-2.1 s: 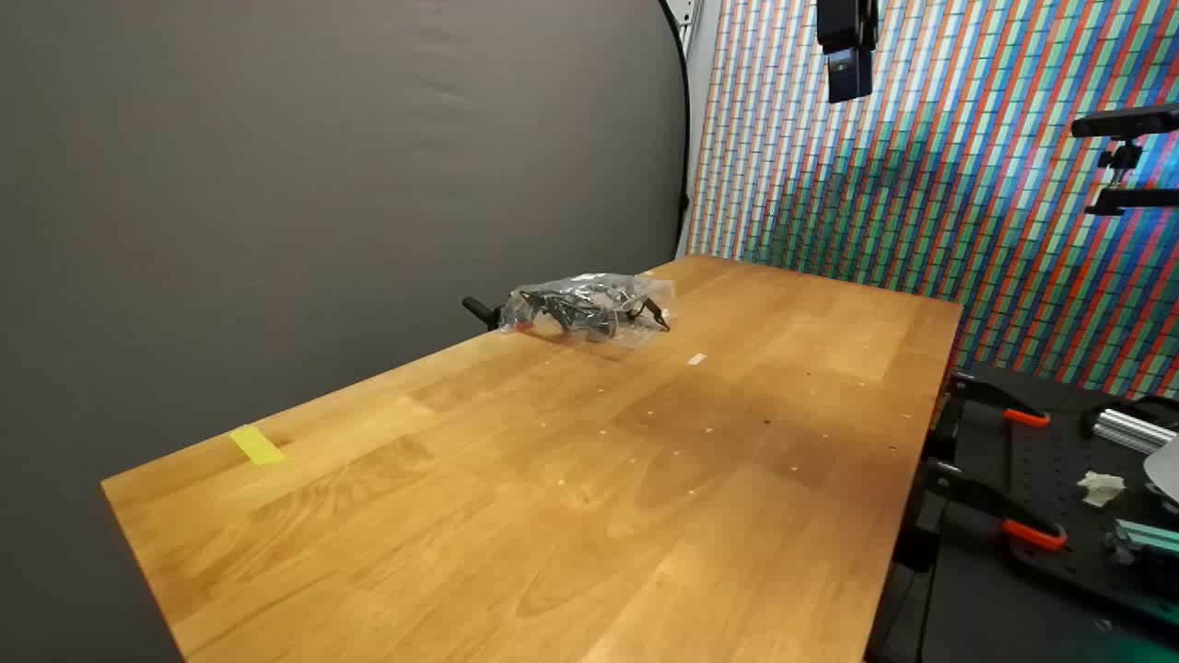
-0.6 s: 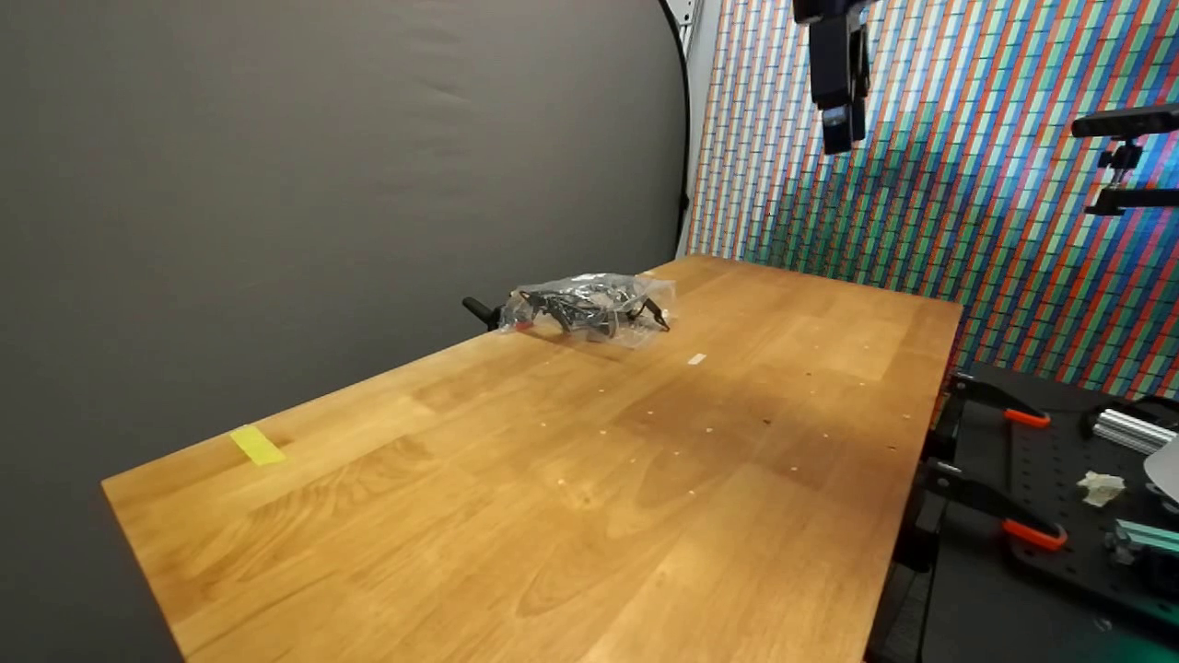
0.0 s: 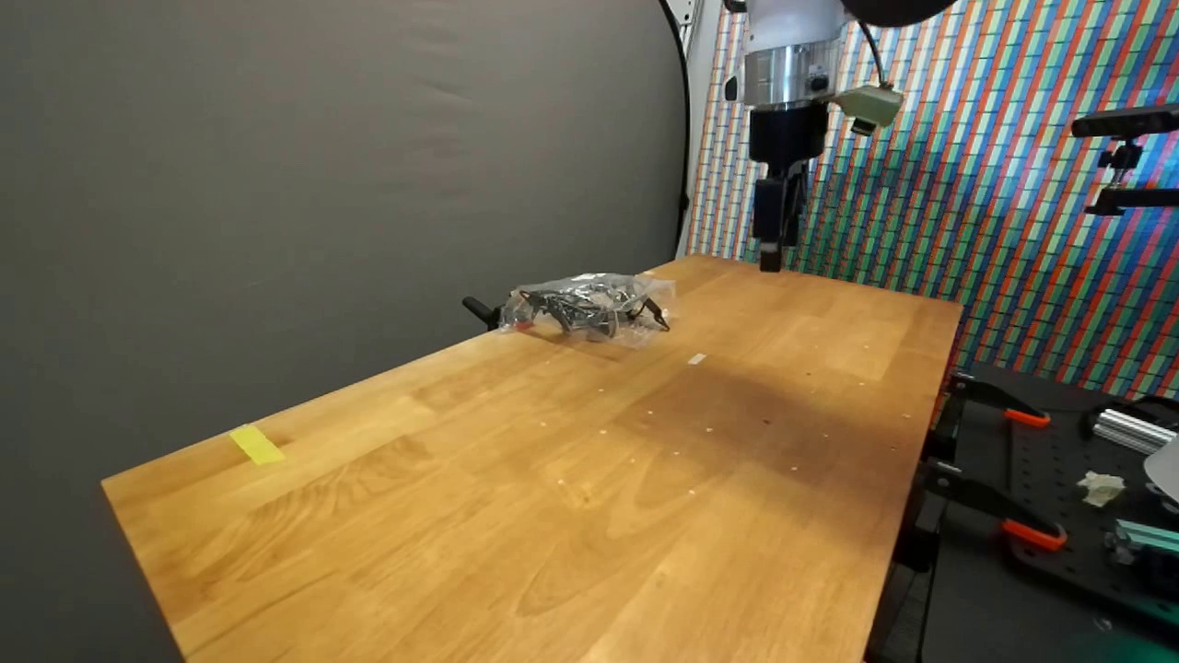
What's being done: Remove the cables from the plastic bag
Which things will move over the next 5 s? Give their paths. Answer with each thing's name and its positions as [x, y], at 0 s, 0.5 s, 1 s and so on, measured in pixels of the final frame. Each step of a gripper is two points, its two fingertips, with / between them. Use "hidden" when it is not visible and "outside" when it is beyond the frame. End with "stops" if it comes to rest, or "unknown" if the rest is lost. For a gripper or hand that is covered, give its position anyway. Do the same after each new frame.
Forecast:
gripper: [787, 244]/[772, 269] [743, 293]/[724, 315] [699, 304]/[676, 324] [681, 314]/[657, 333] [658, 304]/[637, 324] [651, 311]/[632, 331] [634, 298]/[616, 316] [621, 301]/[607, 322] [609, 305]/[601, 331] [597, 298]/[595, 326] [588, 288]/[587, 318]

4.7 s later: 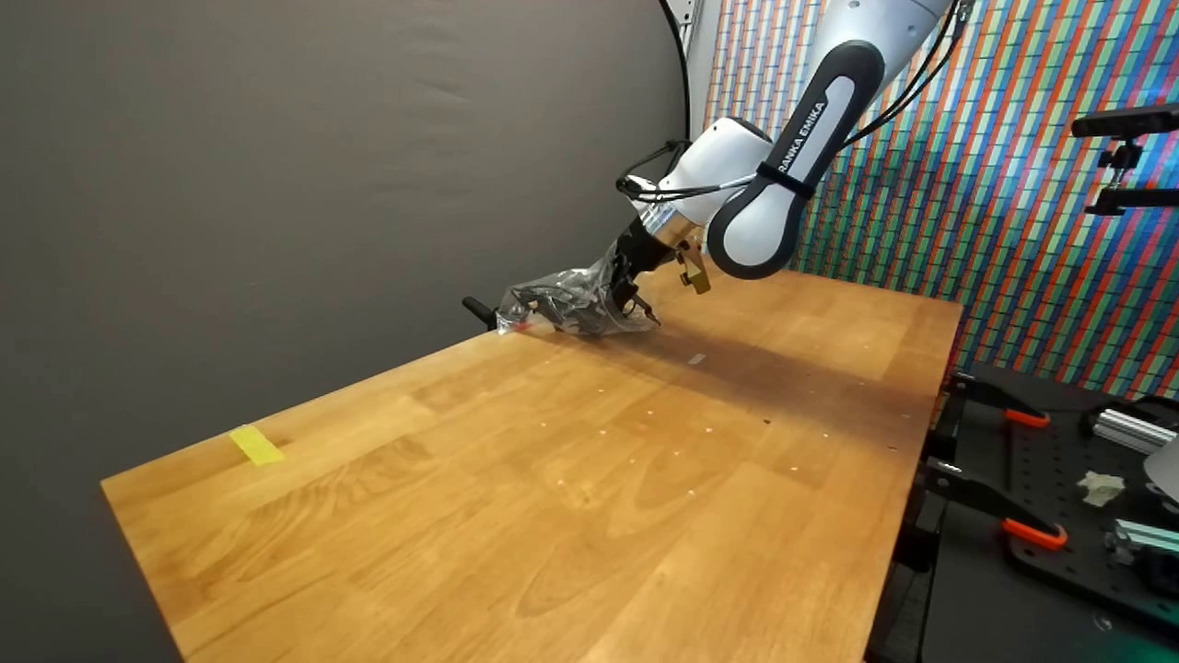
black cable harness: [586, 308] [586, 307] [584, 306] [587, 304] [589, 302] [613, 303] [642, 304] [681, 309] [727, 285] [766, 242] [801, 213]
clear plastic bag: [578, 298] [578, 298] [577, 298] [579, 297] [582, 297] [604, 298] [621, 300] [626, 303] [632, 308] [636, 320] [638, 325]
gripper: [590, 292]/[589, 320] [586, 291]/[586, 319] [579, 303]/[579, 315] [579, 304]/[579, 311] [591, 303]/[591, 309] [616, 292]/[616, 295] [659, 285]/[659, 288] [711, 259]/[711, 261] [771, 197]/[772, 198] [798, 119]/[797, 119] [818, 46]/[817, 45]

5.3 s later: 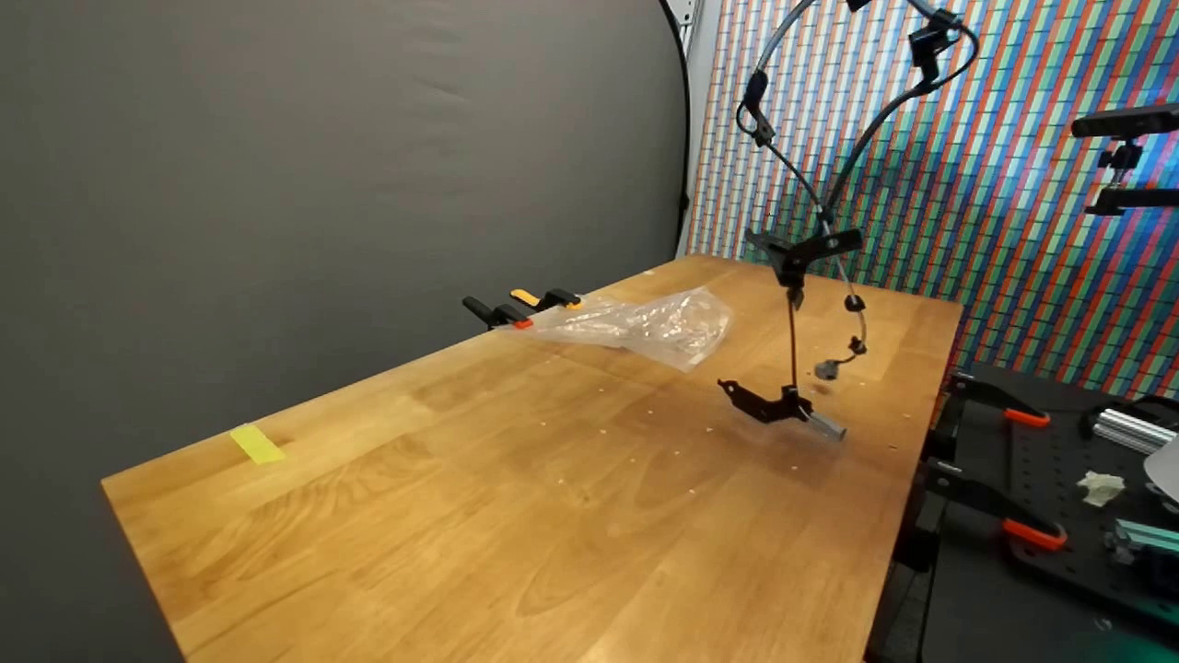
black cable harness: [825, 199] [867, 180] [851, 232] [831, 285] [811, 322] [733, 319] [737, 314] [794, 254] [846, 276] [818, 299] [790, 322]
gripper: [867, 1]/[867, 2] outside outside [847, 122]/[844, 120] [794, 177]/[789, 175] [719, 174]/[714, 172] [723, 170]/[719, 171] [793, 114]/[792, 117] [859, 157]/[860, 158] [849, 216]/[849, 215] [785, 232]/[784, 229]

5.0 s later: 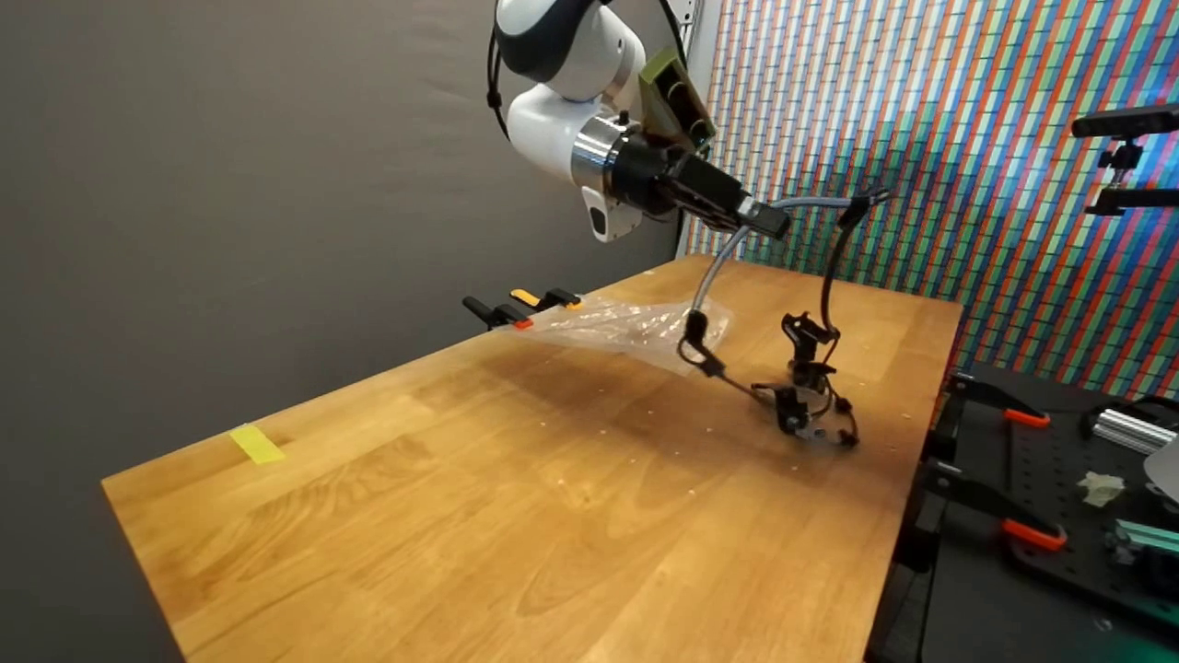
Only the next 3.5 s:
black cable harness: [790, 322] [710, 365] [700, 389] [701, 385] [701, 389] [700, 396] stops
gripper: [785, 232]/[784, 229] [664, 246]/[660, 243] [650, 321]/[645, 320] [653, 309]/[642, 306] [634, 250]/[607, 246] [586, 179]/[556, 181] [547, 76]/[513, 81] outside/[538, 17]

